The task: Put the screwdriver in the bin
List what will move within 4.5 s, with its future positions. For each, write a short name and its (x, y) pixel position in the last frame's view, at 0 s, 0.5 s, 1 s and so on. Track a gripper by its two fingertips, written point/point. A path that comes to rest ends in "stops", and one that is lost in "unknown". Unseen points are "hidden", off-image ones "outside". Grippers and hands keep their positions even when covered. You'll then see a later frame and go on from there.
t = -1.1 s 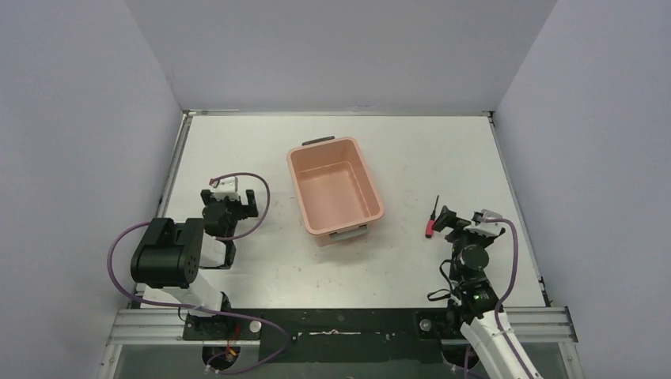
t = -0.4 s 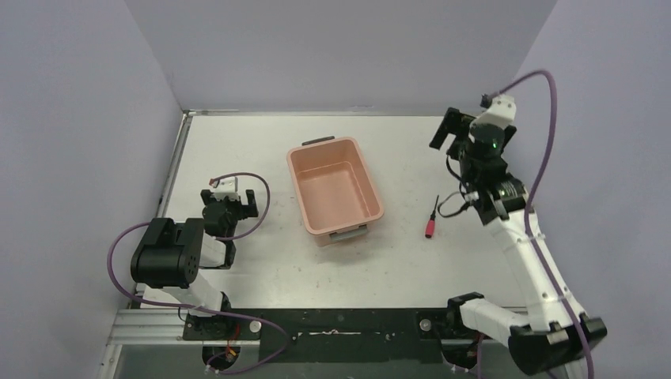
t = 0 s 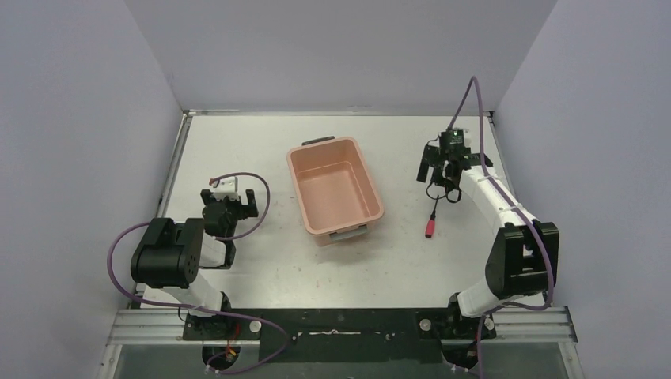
red-handled screwdriver: (432, 218) (433, 213) (422, 185) (376, 140) (334, 181) (335, 200) stops
right gripper: (421, 180)/(457, 185) (421, 215)/(446, 220) (418, 191)/(425, 192) (373, 153)/(381, 153) (332, 188)/(341, 185) (327, 206)/(345, 203) (316, 193)/(356, 187) (362, 175)/(412, 175) (422, 193)/(471, 201) (434, 221)/(480, 231)

